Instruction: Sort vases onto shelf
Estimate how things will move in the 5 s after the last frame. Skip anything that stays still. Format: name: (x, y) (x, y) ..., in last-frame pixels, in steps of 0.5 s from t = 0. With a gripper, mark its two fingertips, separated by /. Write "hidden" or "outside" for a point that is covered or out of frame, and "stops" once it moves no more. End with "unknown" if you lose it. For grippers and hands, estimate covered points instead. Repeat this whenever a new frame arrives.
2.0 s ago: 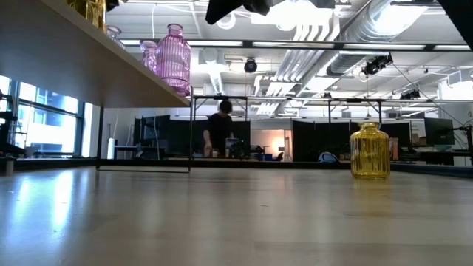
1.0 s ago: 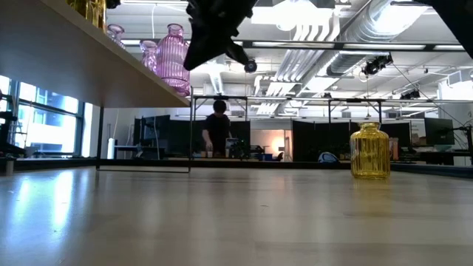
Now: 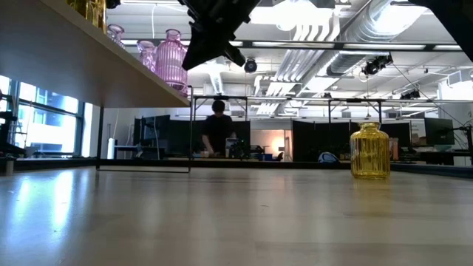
robot's left gripper: (105, 52)/(105, 52) (106, 52)/(106, 52) (103, 47)/(103, 47) (98, 16)/(98, 16) outside outside outside outside outside outside outside
robot's right gripper: (184, 69)/(184, 69) (184, 69)/(184, 69) (191, 64)/(191, 64) (202, 16)/(202, 16) outside outside outside (163, 14)/(163, 14) (239, 9)/(239, 9) (307, 30)/(315, 33) (377, 82)/(390, 85)

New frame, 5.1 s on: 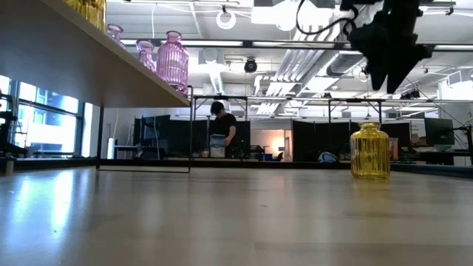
yellow ribbed bottle vase: (370, 151) (370, 151) (370, 151) (366, 151) (316, 119) (267, 87) (223, 58) (187, 34) (162, 20) (154, 24) (147, 28)
robot's left gripper: outside (135, 2)/outside (134, 5)/outside (133, 5)/outside (133, 5)/outside (133, 5)/outside (132, 4)/outside (125, 4)/outside outside outside outside
robot's right gripper: (376, 90)/(388, 93) (358, 113)/(370, 116) (372, 122)/(382, 123) (365, 138)/(375, 139) (367, 140)/(368, 140) (318, 101)/(318, 102) (222, 46)/(222, 46) (197, 26)/(197, 26) (188, 11)/(189, 11) (179, 14)/(179, 14) (172, 25)/(173, 26)

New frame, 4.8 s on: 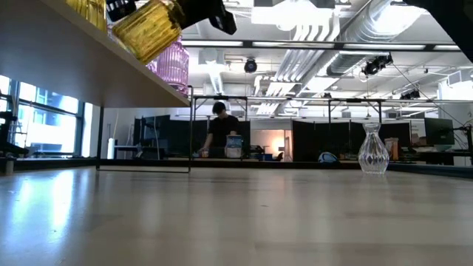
yellow ribbed bottle vase: (148, 29) (146, 27) (147, 27) (145, 25) (140, 30) (145, 41) (148, 43) stops
robot's left gripper: outside (119, 2)/outside (130, 18)/(128, 5) (129, 26)/(128, 14) (124, 26)/(122, 14) (120, 25)/(118, 13) (123, 32)/(122, 21) (129, 12)/(125, 0) (124, 35)/(114, 27) (137, 26)/(128, 18) (130, 31)/(121, 22)
robot's right gripper: (173, 23)/(173, 24) (170, 24)/(171, 24) (172, 23)/(172, 24) (169, 21)/(169, 22) (161, 26)/(162, 27) (167, 35)/(167, 35) (171, 36)/(171, 37) stops

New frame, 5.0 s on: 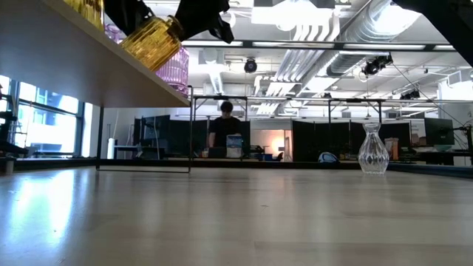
yellow ribbed bottle vase: (152, 44) (152, 44) (152, 43) (150, 42) (149, 40) (146, 40) (143, 39) (136, 38) (120, 34) stops
robot's left gripper: (130, 31)/(121, 22) (124, 39)/(116, 29) (127, 37)/(120, 28) (129, 38)/(121, 29) (130, 30)/(124, 21) (141, 12)/(136, 2) outside outside outside (128, 4)/outside (122, 13)/(115, 3)
robot's right gripper: (172, 38)/(173, 38) (170, 36)/(171, 37) (167, 32)/(168, 34) (160, 24)/(163, 28) (158, 21)/(161, 26) (159, 21)/(162, 26) (157, 27)/(160, 32) (154, 25)/(157, 30) (149, 15)/(151, 20) (147, 12)/(150, 18) (145, 11)/(147, 16)

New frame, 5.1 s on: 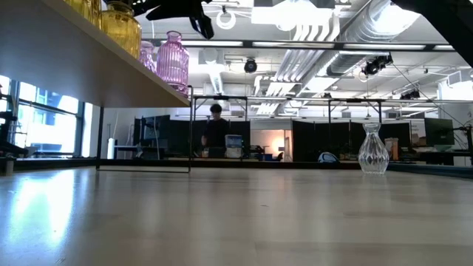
robot's left gripper: (123, 15)/(116, 5) (126, 17)/(119, 8) (128, 25)/(122, 18) (123, 19)/(117, 10) (130, 14)/(124, 4) (121, 20)/(114, 11) (114, 18)/(107, 8) (105, 12)/(95, 0) (113, 10)/outside (119, 5)/outside (121, 4)/outside
robot's right gripper: (144, 10)/(147, 16) (144, 11)/(147, 17) (143, 10)/(146, 15) (144, 12)/(147, 18) (146, 14)/(149, 19) (148, 14)/(151, 20) (148, 14)/(151, 20) (146, 13)/(149, 18) (159, 25)/(162, 30) (155, 21)/(159, 27) (153, 19)/(156, 25)

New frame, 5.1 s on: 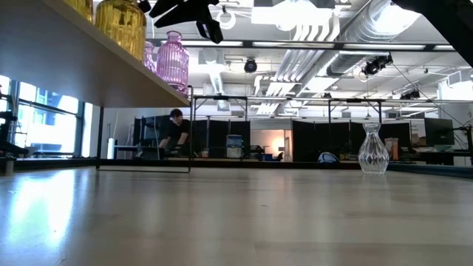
robot's left gripper: (121, 6)/outside (121, 3)/outside outside outside outside outside outside outside outside outside outside
robot's right gripper: (153, 19)/(156, 25) (153, 19)/(156, 25) (152, 18)/(156, 24) (154, 21)/(157, 27) (157, 25)/(161, 31) (168, 37)/(171, 42) (168, 37)/(172, 41) (168, 36)/(171, 41) stops

